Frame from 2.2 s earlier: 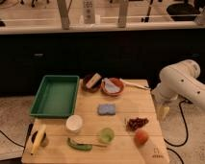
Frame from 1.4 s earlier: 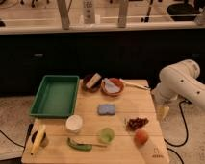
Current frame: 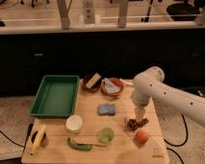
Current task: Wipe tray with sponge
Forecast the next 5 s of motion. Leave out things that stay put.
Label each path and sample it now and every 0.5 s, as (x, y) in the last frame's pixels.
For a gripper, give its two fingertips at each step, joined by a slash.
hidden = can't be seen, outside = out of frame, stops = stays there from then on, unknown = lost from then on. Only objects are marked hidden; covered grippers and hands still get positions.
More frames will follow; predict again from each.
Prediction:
robot's right gripper: (138, 121)/(131, 101) (134, 121)/(127, 102) (129, 122)/(123, 103) (125, 123)/(119, 104) (121, 122)/(115, 104) (118, 122)/(113, 105) (117, 122)/(111, 105) (115, 122)/(110, 105) (115, 122)/(110, 106) (112, 120)/(109, 109) (111, 115)/(111, 113)

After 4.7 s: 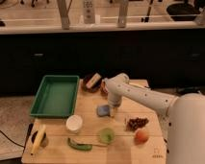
blue sponge: (105, 110) (106, 111) (107, 111) (106, 109) (103, 106) (100, 102) (97, 99) (94, 97) (91, 95) (88, 93) (85, 92)
robot's right gripper: (112, 118)/(110, 111) (111, 115)/(111, 113) (113, 114)/(113, 113) (112, 111)/(112, 110) (109, 108)/(109, 106) (106, 105)/(105, 103) (103, 102)/(102, 100) (100, 99)/(100, 98) (97, 97)/(97, 95) (94, 95)/(94, 94) (92, 94)/(91, 92)

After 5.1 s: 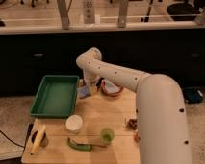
blue sponge: (85, 92) (82, 91) (80, 91) (78, 90) (75, 90) (73, 90) (72, 90) (71, 91) (71, 91) stops
robot's right gripper: (91, 93)/(91, 92) (88, 92)/(88, 91) (86, 91)/(85, 89) (83, 90)/(82, 88) (81, 89)/(80, 88) (80, 89)/(79, 88) (78, 89)/(78, 88) (77, 90)/(76, 88) (76, 90)/(76, 89) stops

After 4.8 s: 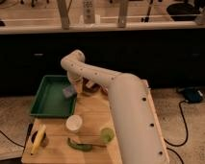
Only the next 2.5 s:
blue sponge: (70, 91) (69, 92) (68, 92) (67, 92) stops
robot's right gripper: (75, 90)/(75, 89) (74, 90)/(74, 89) (74, 91)/(73, 89) (73, 91)/(72, 90) stops

